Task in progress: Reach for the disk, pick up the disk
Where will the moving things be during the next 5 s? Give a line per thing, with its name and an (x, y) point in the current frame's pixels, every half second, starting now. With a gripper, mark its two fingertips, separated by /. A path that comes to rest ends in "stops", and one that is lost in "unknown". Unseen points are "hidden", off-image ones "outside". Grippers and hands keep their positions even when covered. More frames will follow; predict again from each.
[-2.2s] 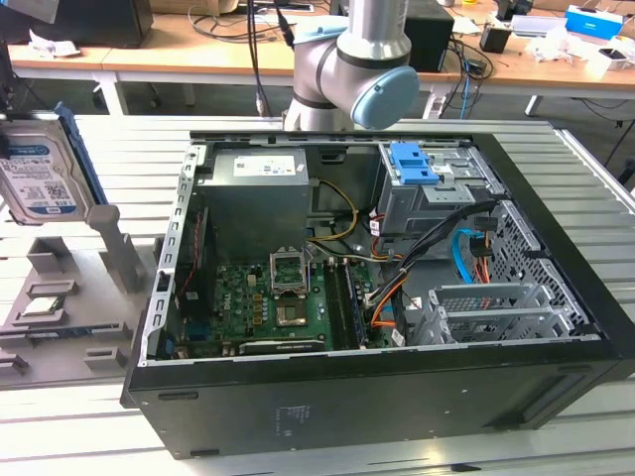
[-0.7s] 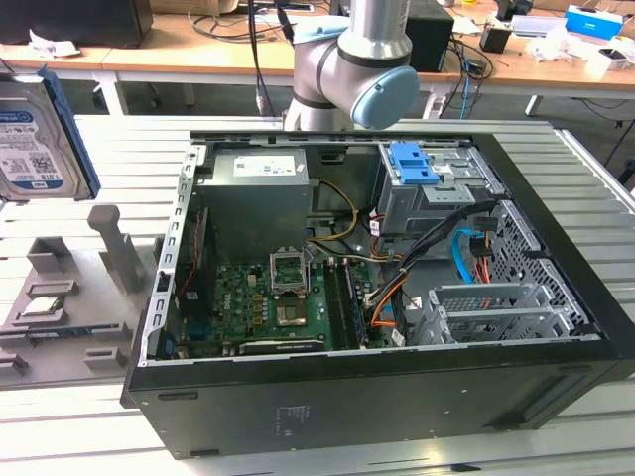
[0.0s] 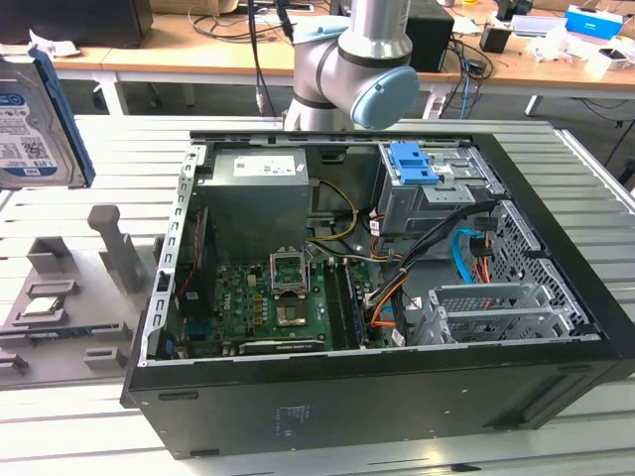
hard disk in blue caddy: (20, 121) (12, 109) (7, 94) (5, 77) (2, 59) (0, 42) (0, 33) (0, 25) (0, 17) (0, 10) hidden

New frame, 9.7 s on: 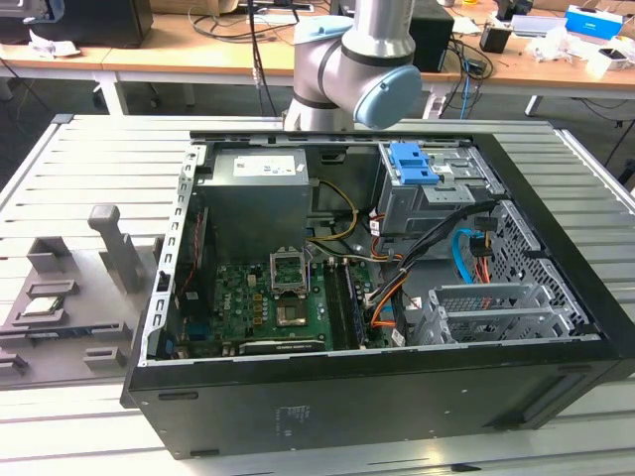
hard disk in blue caddy: (10, 0) (20, 0) (32, 0) (51, 0) (72, 0) (92, 0) (112, 1) (131, 2) (151, 5) (170, 9) (186, 13)

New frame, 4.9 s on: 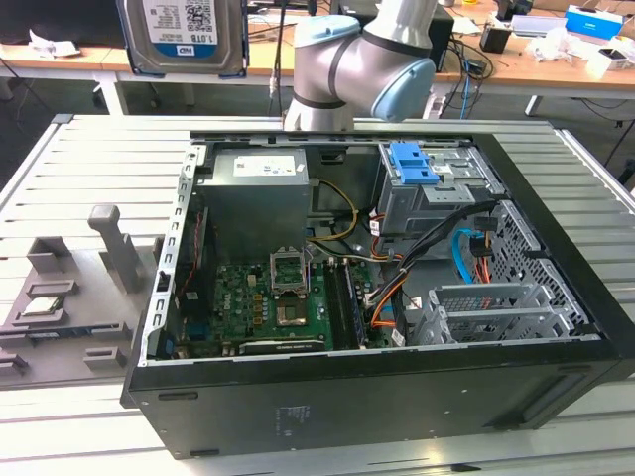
hard disk in blue caddy: (183, 12) (201, 16) (218, 21) (235, 25) (252, 30) (270, 36) (286, 42) (299, 49) (309, 55) (316, 59) (323, 64)
black robot gripper: outside outside outside outside outside outside outside (285, 7)/(285, 1) (289, 12)/(289, 5) (296, 20)/(296, 13) (303, 28)/(303, 20)

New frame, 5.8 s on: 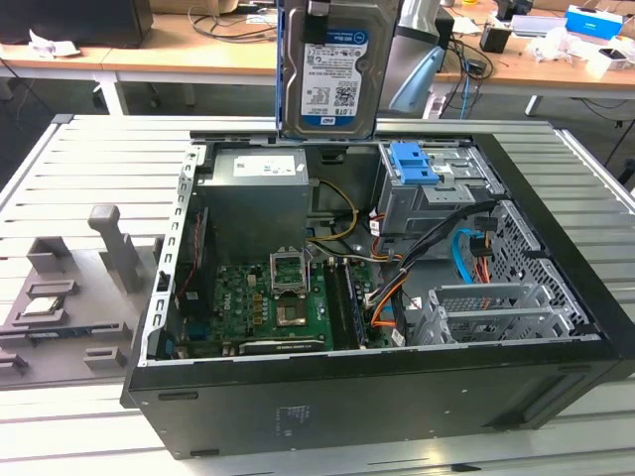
hard disk in blue caddy: (334, 72) (337, 80) (339, 87) (342, 95) (344, 102) (345, 108) (347, 114) (349, 119) (350, 125) (352, 131) (354, 138)
black robot gripper: (315, 42)/(314, 32) (316, 50)/(315, 40) (317, 59)/(316, 48) (318, 68)/(317, 56) (320, 76)/(319, 63) (321, 82)/(320, 69) (322, 88)/(321, 74) (323, 93)/(322, 79) (324, 99)/(323, 85) (326, 106)/(325, 91) (327, 113)/(326, 98)

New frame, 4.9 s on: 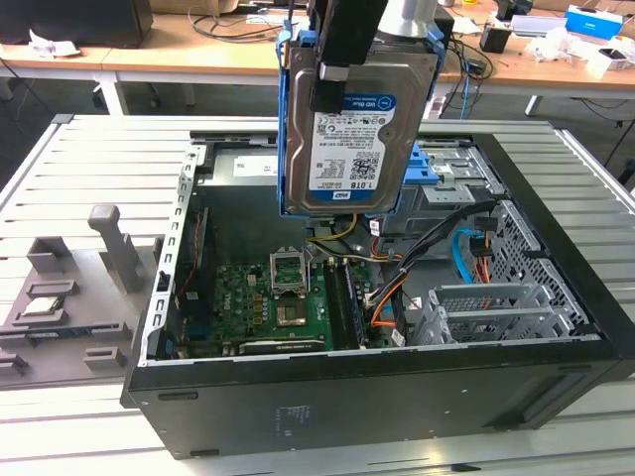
hard disk in blue caddy: (353, 136) (356, 145) (359, 154) (362, 164) (367, 178) (377, 190) (395, 195) (416, 196) (437, 196) (458, 196) (470, 195)
black robot gripper: (326, 111)/(325, 96) (328, 120)/(327, 105) (330, 129)/(328, 113) (333, 140)/(331, 124) (336, 159)/(334, 141) (347, 173)/(344, 154) (367, 180)/(363, 160) (390, 182)/(385, 162) (414, 183)/(408, 163) (437, 183)/(431, 163) (451, 183)/(444, 164)

